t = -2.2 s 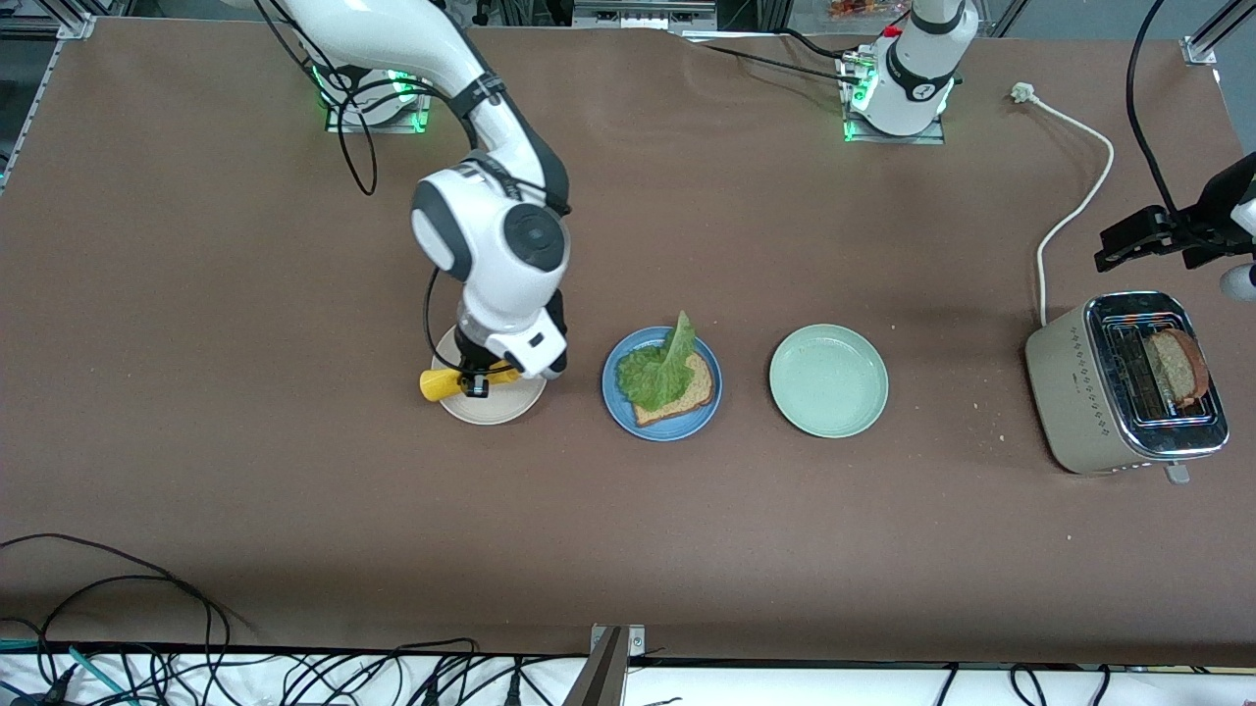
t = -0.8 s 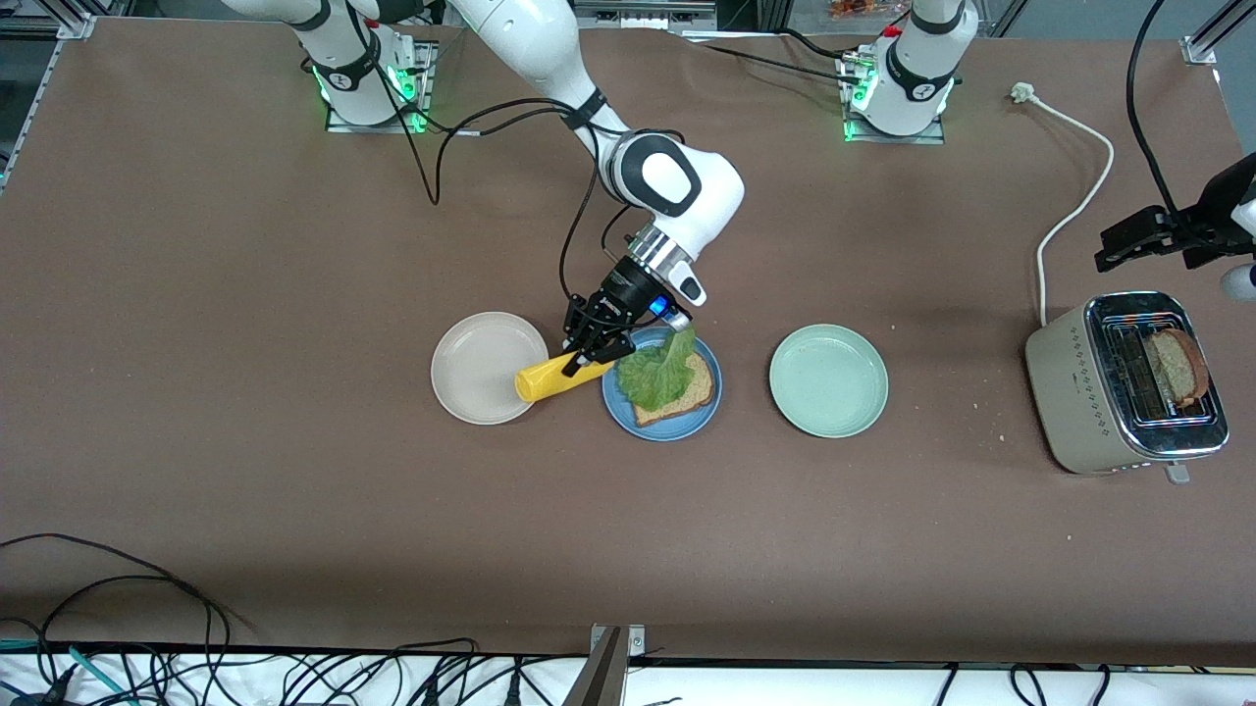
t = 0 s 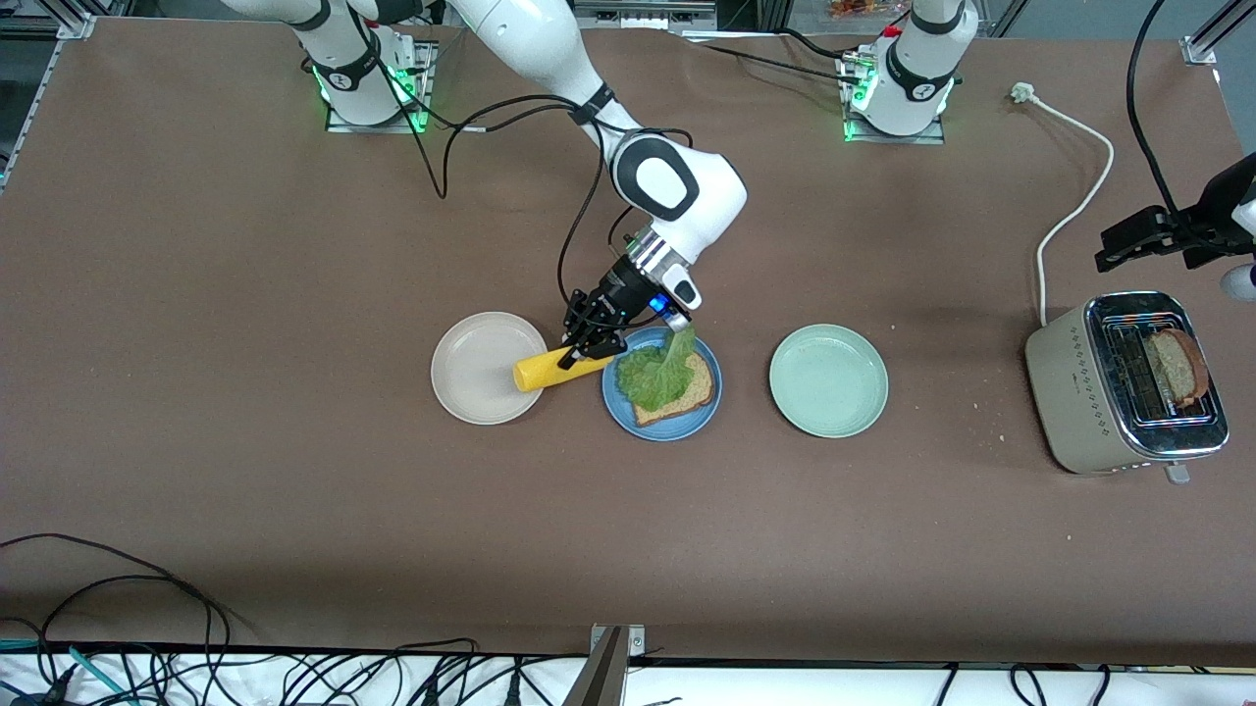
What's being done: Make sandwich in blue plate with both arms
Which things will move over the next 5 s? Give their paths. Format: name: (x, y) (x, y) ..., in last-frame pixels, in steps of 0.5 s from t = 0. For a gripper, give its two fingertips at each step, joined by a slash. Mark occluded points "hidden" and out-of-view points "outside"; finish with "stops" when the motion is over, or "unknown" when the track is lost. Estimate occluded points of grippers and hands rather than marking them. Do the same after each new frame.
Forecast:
yellow mustard bottle: (555, 367) (531, 369) (481, 366) (458, 362) (417, 363) (392, 366) (374, 367) (373, 359) stops
robot's left gripper: (1102, 263)/(1183, 260) (1102, 263)/(1184, 260) (1103, 263)/(1184, 260) (1106, 264)/(1187, 261) (1099, 283)/(1176, 277) (1155, 332)/(1225, 332) (1167, 359)/(1238, 357) (1172, 366)/(1241, 362) (1170, 367)/(1231, 363) (1188, 365)/(1207, 364) (1202, 365)/(1210, 365)
robot's right gripper: (560, 367)/(557, 361) (532, 372)/(532, 364) (497, 372)/(500, 362) (465, 372)/(466, 362) (409, 375)/(408, 365) (382, 380)/(379, 371) (374, 376)/(371, 368) (375, 370)/(370, 358) (375, 385)/(358, 341) (313, 417)/(302, 365) (257, 429)/(270, 375)

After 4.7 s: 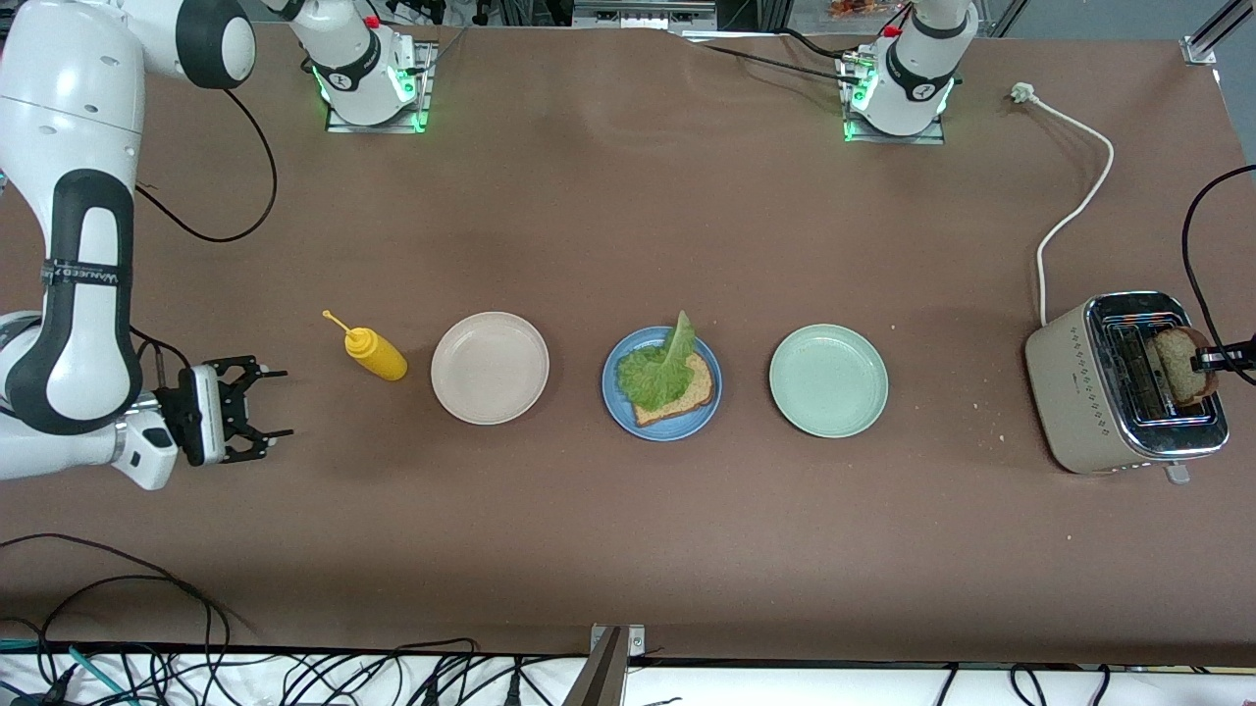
toasted bread slice: (1183, 365) (1197, 367) (1227, 334) (1232, 320) (1147, 336) (976, 359) (839, 357) (712, 357) (658, 373) (646, 377) (667, 387)
robot's left gripper: (1197, 364)/(1205, 363) (1218, 365)/(1225, 364) outside outside (1201, 321)/(1207, 322) (1013, 351)/(1018, 352) (873, 346)/(877, 346) (733, 351)/(737, 352) (671, 369)/(675, 370) (662, 374)/(667, 374) (695, 380)/(725, 388)
robot's right gripper: (287, 428)/(282, 375) (241, 429)/(265, 379) (201, 415)/(258, 389) (45, 334)/(124, 324) (56, 277)/(136, 282) (113, 259)/(183, 270) (101, 223)/(170, 235) (96, 232)/(166, 245) (87, 234)/(158, 247) stops

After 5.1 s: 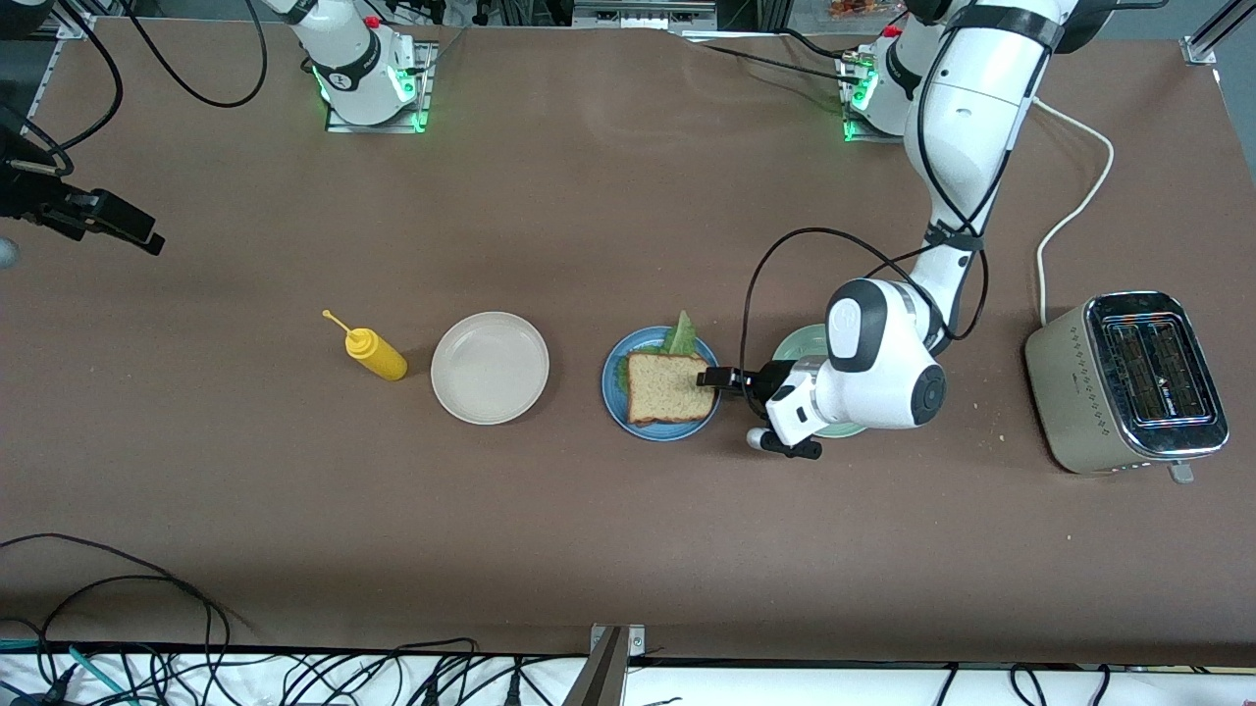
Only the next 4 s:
robot's left gripper: (699, 379)/(731, 388) (761, 378)/(799, 390) (896, 392)/(939, 406) (1021, 363)/(1087, 385) (1093, 294)/(1176, 318) (1089, 250)/(1175, 255) (1070, 241)/(1155, 237) (1072, 241)/(1157, 237) (1082, 243)/(1167, 237)

